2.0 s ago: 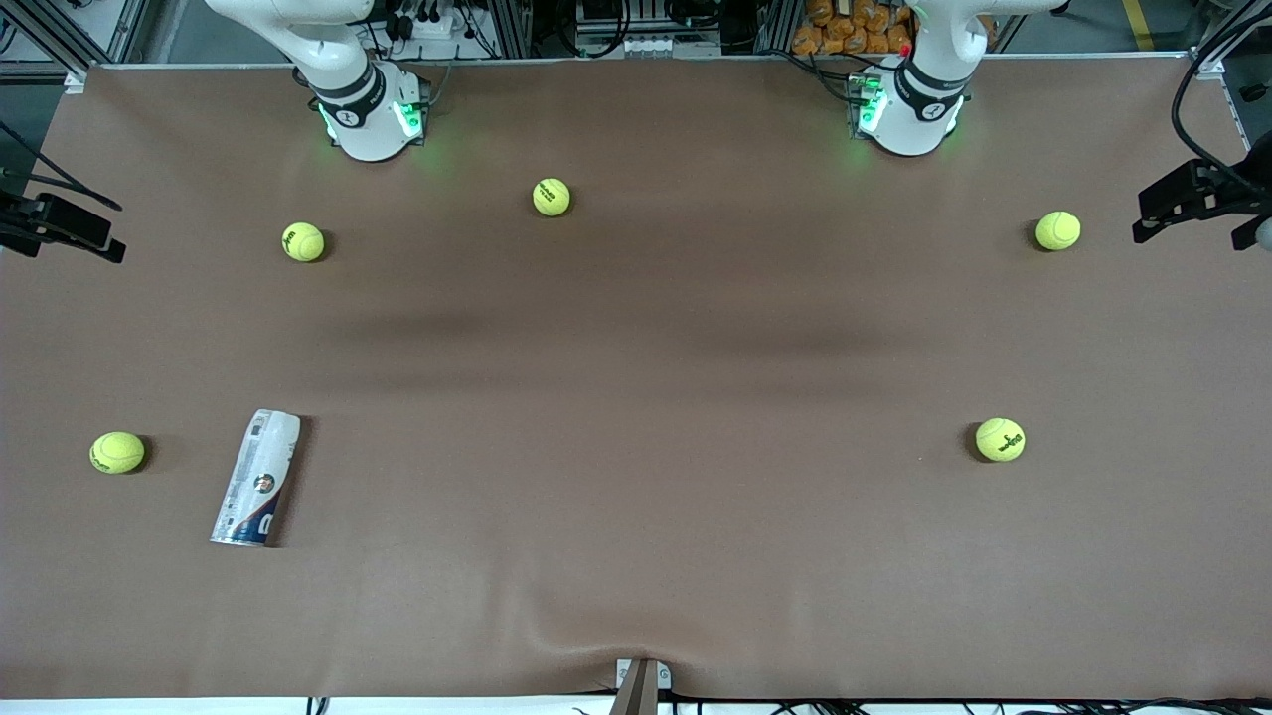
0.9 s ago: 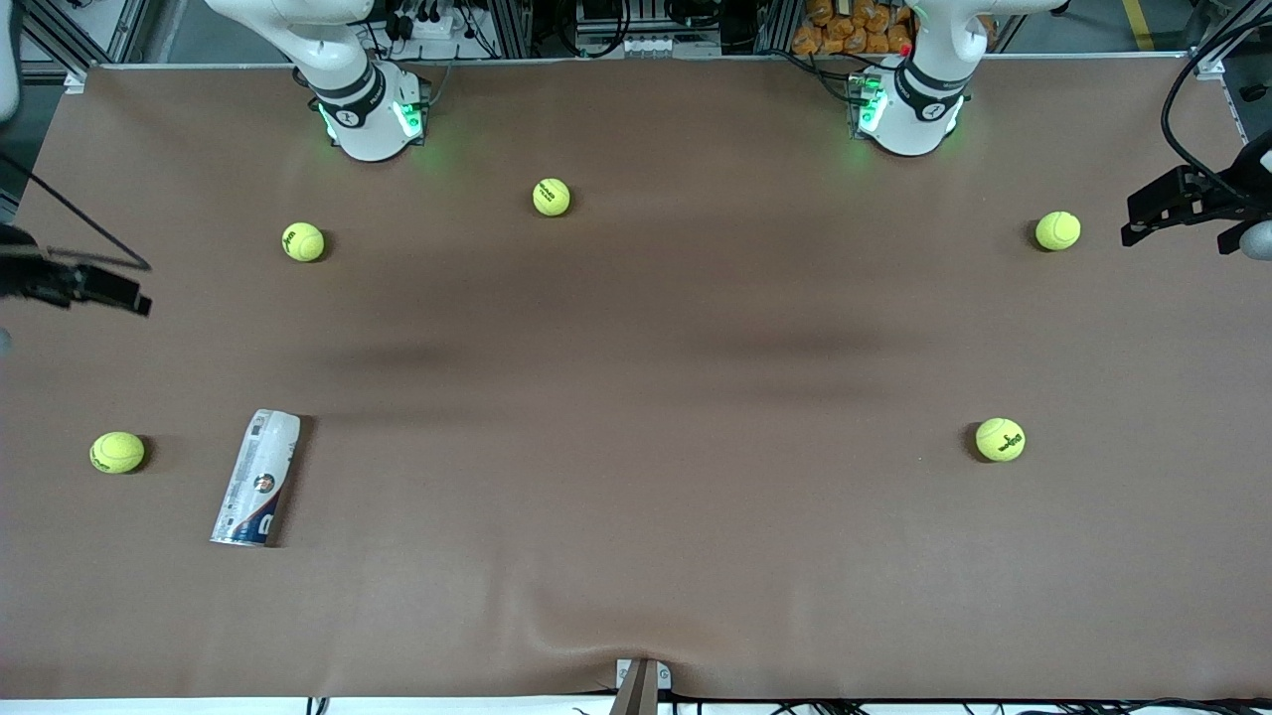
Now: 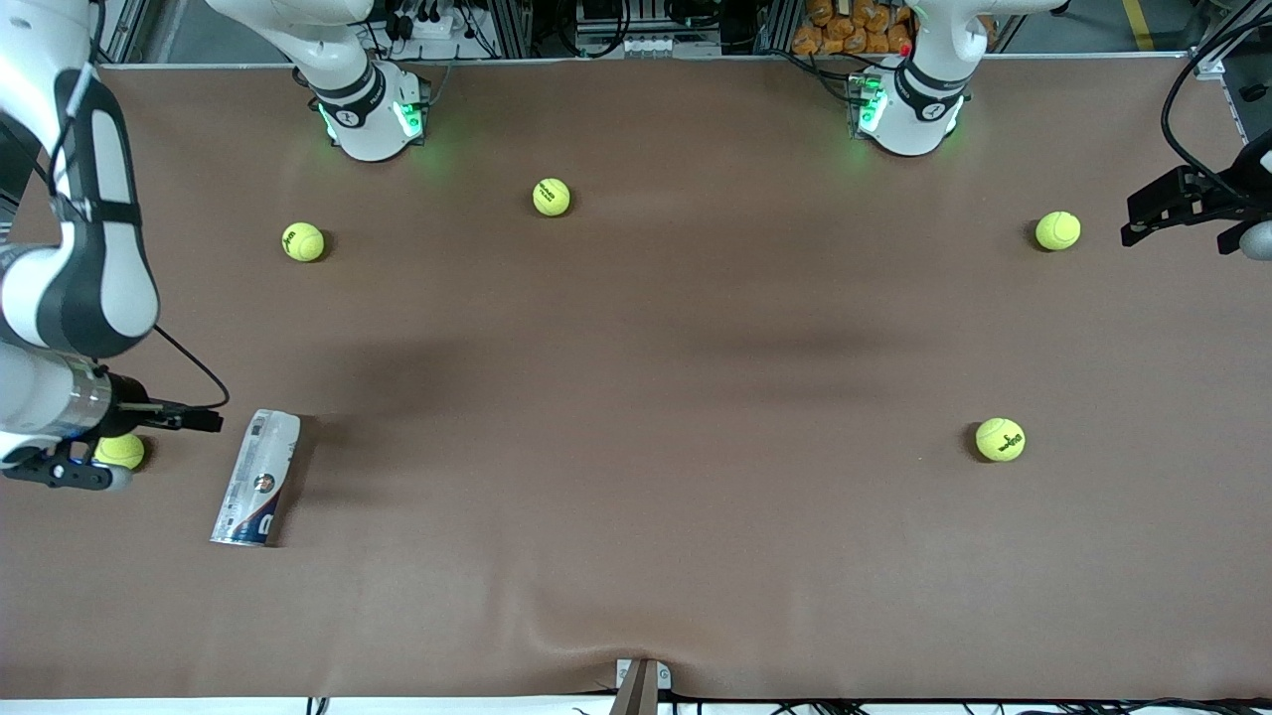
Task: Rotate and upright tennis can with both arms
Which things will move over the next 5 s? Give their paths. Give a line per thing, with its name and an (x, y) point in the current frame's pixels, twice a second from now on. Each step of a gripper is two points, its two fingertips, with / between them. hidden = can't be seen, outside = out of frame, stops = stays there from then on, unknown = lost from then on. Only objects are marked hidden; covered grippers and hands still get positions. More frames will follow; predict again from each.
robot's right gripper: (160, 413)/(218, 422) (189, 432)/(243, 441) (203, 448)/(255, 456) (214, 452)/(266, 459) (226, 453)/(277, 459) (235, 457)/(286, 462) (245, 463)/(295, 467) (246, 465)/(297, 470) (253, 470)/(290, 474) stops

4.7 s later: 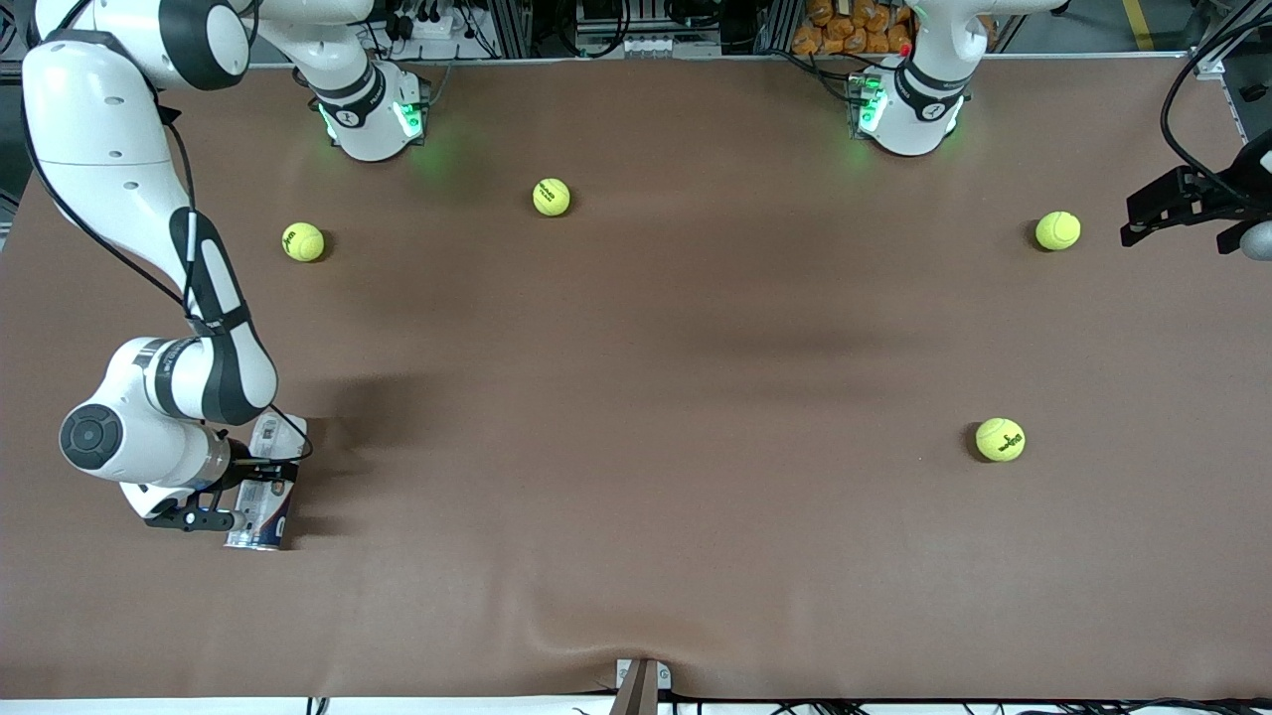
white and blue tennis can: (266, 483) (268, 489) (297, 483) (363, 462) (521, 404) (635, 344) (643, 348) (650, 353) (654, 357) stops
robot's right gripper: (258, 472)/(295, 475) (256, 480)/(292, 480) (267, 492)/(305, 486) (336, 468)/(377, 451) (484, 411)/(512, 375) (631, 361)/(639, 324) (650, 361)/(651, 326) (652, 371)/(652, 335) (653, 378)/(652, 331) (652, 362)/(652, 312) (629, 337)/(639, 283)

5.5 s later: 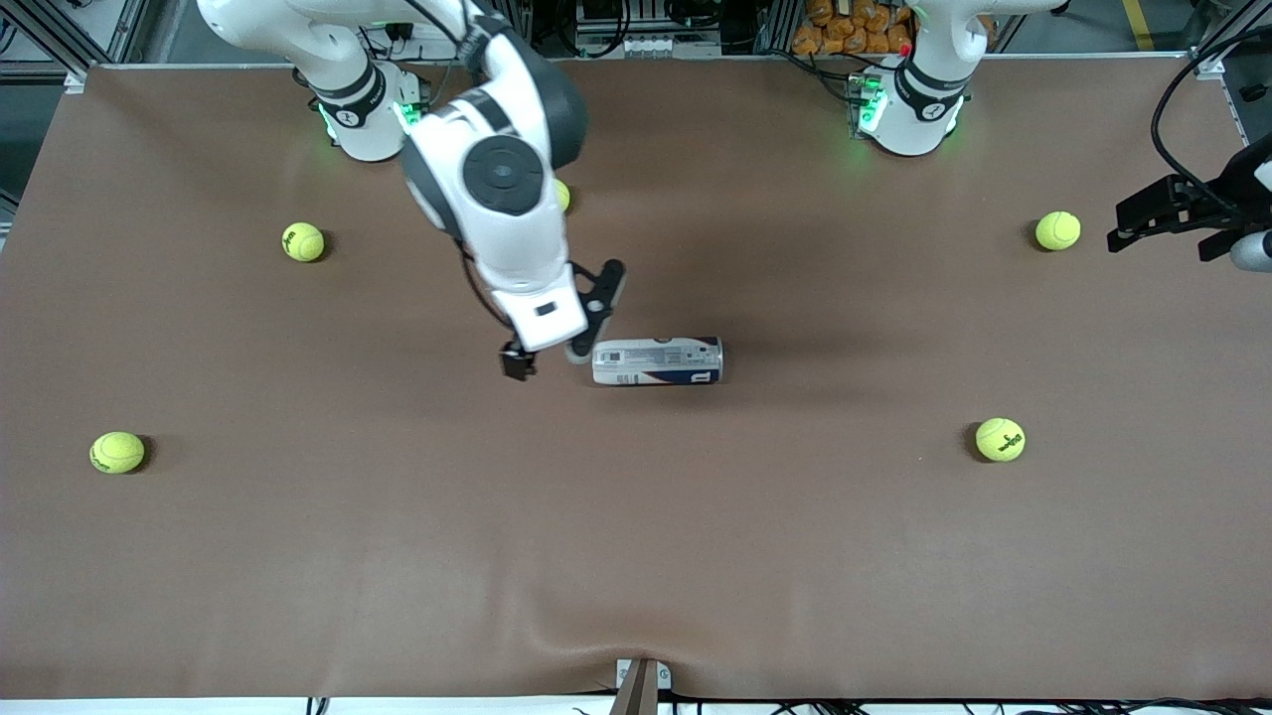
robot's left gripper: (1112, 246)/(1196, 253) (1069, 275)/(1138, 285) (990, 320)/(1039, 331) (941, 346)/(975, 361) (874, 371)/(898, 386) (815, 383)/(827, 396) (765, 380)/(771, 391) (739, 362)/(742, 371) (714, 352)/(719, 359) (698, 362)/(701, 366) (698, 367)/(699, 368)
robot's right gripper: (530, 366)/(556, 309) (388, 382)/(434, 326) (231, 370)/(292, 322) (85, 308)/(163, 278) (60, 248)/(143, 234) (38, 226)/(118, 223) (35, 205)/(111, 206) (42, 197)/(118, 205) (25, 197)/(104, 206) (22, 203)/(103, 208) (19, 207)/(100, 212)

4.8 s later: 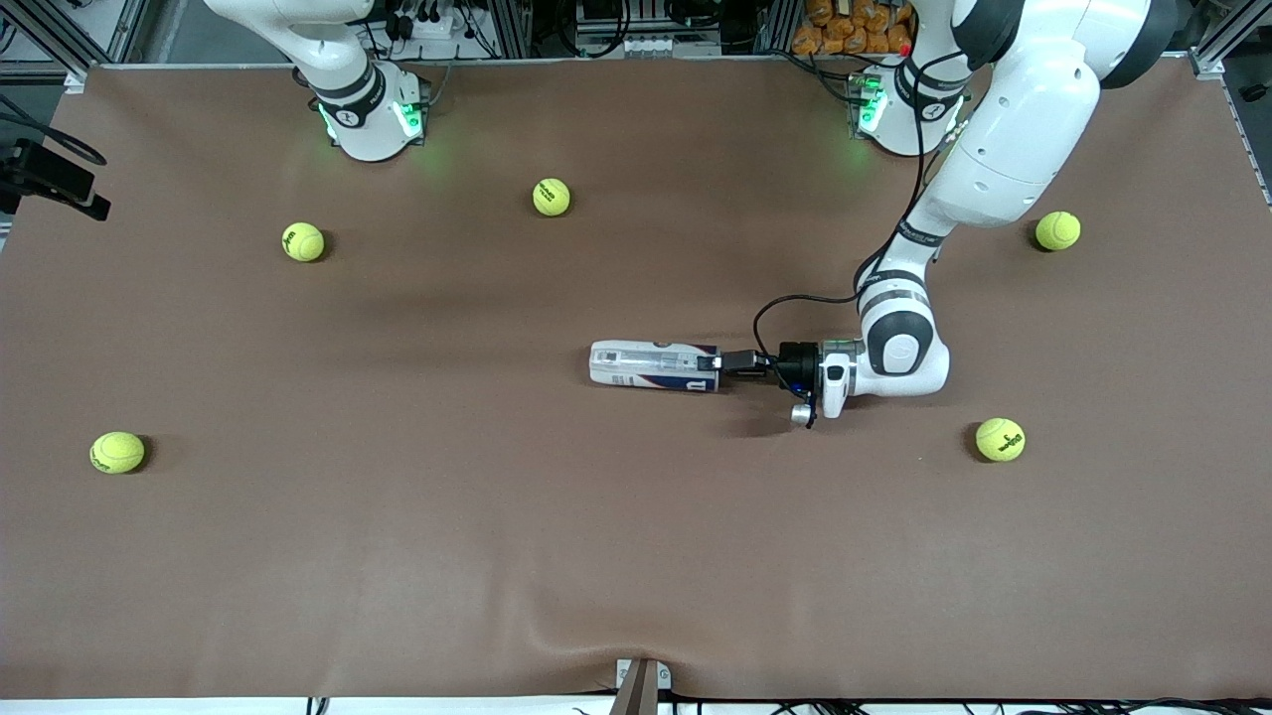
white and blue tennis can: (654, 365) (649, 379) (646, 402) (687, 407) (737, 385) (720, 332) (682, 316) (649, 323) stops
robot's left gripper: (698, 365)/(699, 366) (694, 379)/(695, 379) (680, 403)/(680, 403) (730, 414)/(731, 414) (759, 385)/(761, 385) (705, 325)/(707, 324) (670, 313)/(672, 312) (640, 322)/(643, 321) (630, 320)/(640, 317) (610, 328)/(659, 310) (606, 330)/(664, 310)

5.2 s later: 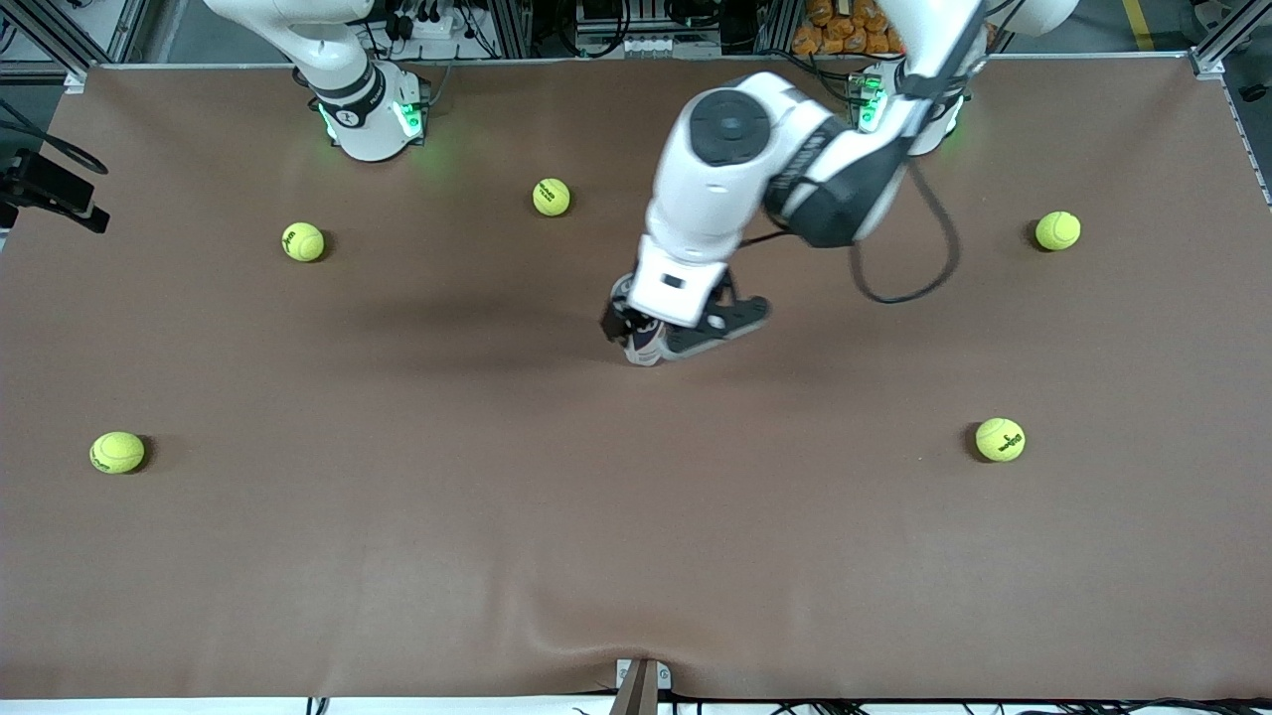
robot's left gripper: (628, 344)/(687, 320) (735, 409)/(793, 382) (836, 445)/(893, 413) (944, 443)/(1006, 417) (988, 335)/(1063, 314) (1008, 241)/(1086, 219) (1095, 267)/(1179, 251) (1082, 274)/(1165, 261) (1078, 275)/(1158, 264) stops

